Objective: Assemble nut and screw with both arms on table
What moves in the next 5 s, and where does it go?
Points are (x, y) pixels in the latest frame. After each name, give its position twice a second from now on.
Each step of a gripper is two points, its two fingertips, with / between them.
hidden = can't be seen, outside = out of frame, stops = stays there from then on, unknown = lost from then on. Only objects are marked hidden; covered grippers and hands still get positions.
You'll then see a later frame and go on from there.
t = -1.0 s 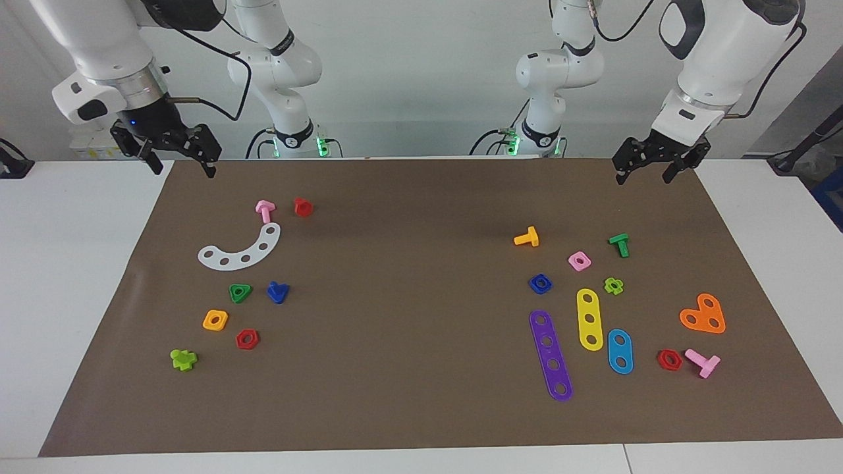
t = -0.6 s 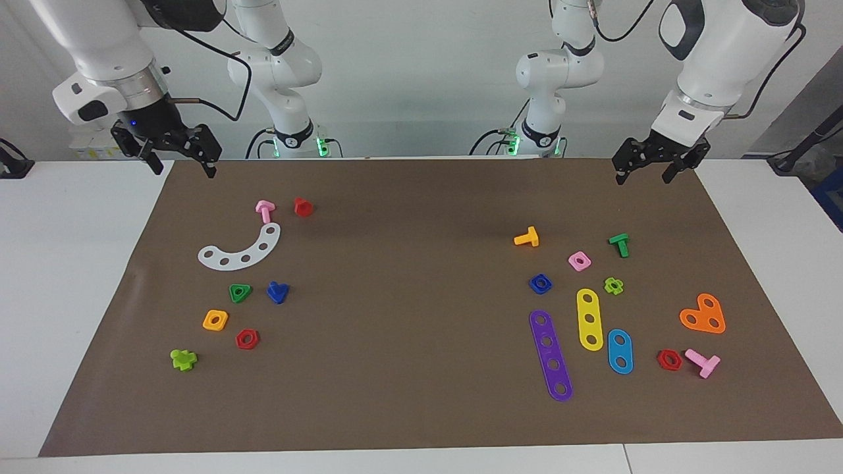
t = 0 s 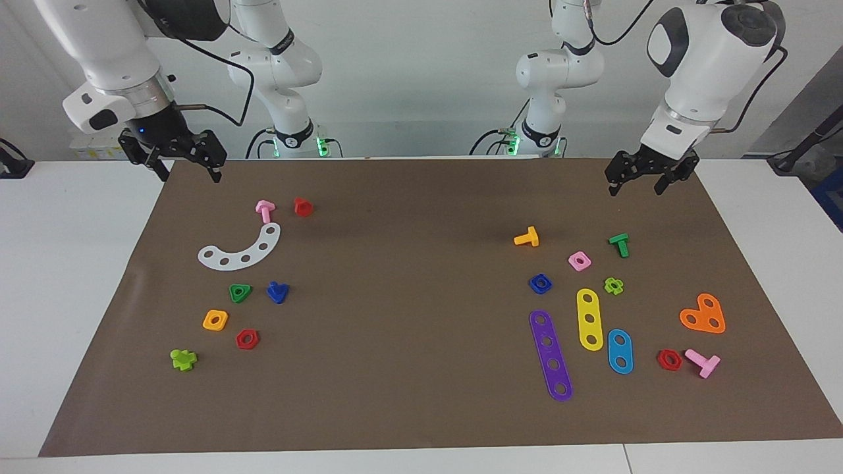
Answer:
blue screw: (278, 292) (278, 292) (278, 292) (278, 292) (277, 292) (273, 293) (301, 273) (401, 263) (447, 279) (452, 295) (453, 298)
blue square nut: (540, 283) (540, 283) (540, 283) (540, 283) (541, 284) (543, 284) (543, 284) (537, 285) (520, 283) (509, 284) (490, 288)
robot's left gripper: (616, 192)/(658, 190) (595, 214)/(636, 213) (564, 255)/(596, 246) (541, 288)/(561, 273) (531, 293)/(550, 279) (534, 290)/(549, 280) (538, 288)/(551, 280) (530, 291)/(544, 283) (513, 287)/(527, 278) (499, 286)/(514, 278) (484, 293)/(499, 284)
robot's right gripper: (167, 178)/(216, 179) (203, 235)/(249, 231) (243, 289)/(283, 278) (259, 295)/(288, 286) (269, 292)/(281, 289) (269, 293)/(277, 291) (288, 271)/(297, 270) (406, 260)/(414, 259) (445, 280)/(452, 280) (446, 292)/(459, 291) (415, 275)/(453, 275)

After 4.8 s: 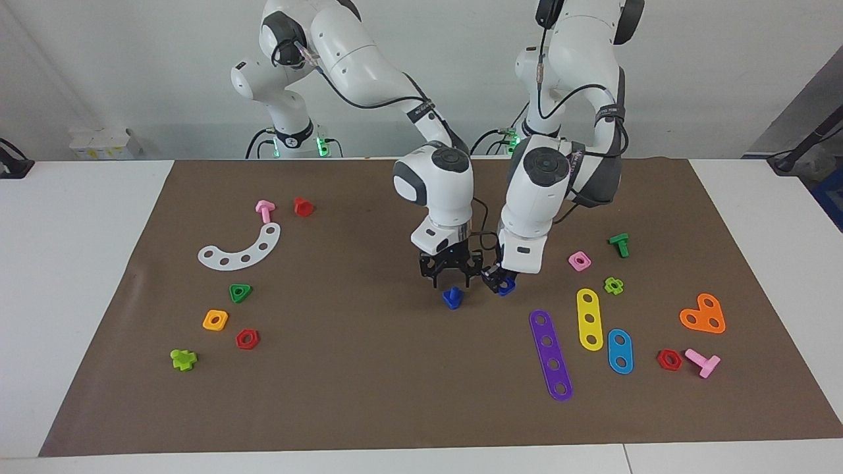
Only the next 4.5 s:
blue square nut: (504, 286) (474, 290) (456, 290) stops
robot's left gripper: (496, 290)/(510, 281) (466, 294)/(481, 286) (449, 294)/(464, 286) (449, 291)/(464, 283) (446, 292)/(460, 284) (445, 294)/(460, 285) (451, 295)/(480, 276) (558, 255)/(595, 242) (625, 225)/(666, 224) (639, 192)/(684, 193)
robot's right gripper: (437, 286)/(465, 286) (370, 251)/(410, 252) (253, 229)/(298, 230) (177, 175)/(223, 181) (167, 172)/(213, 178) stops

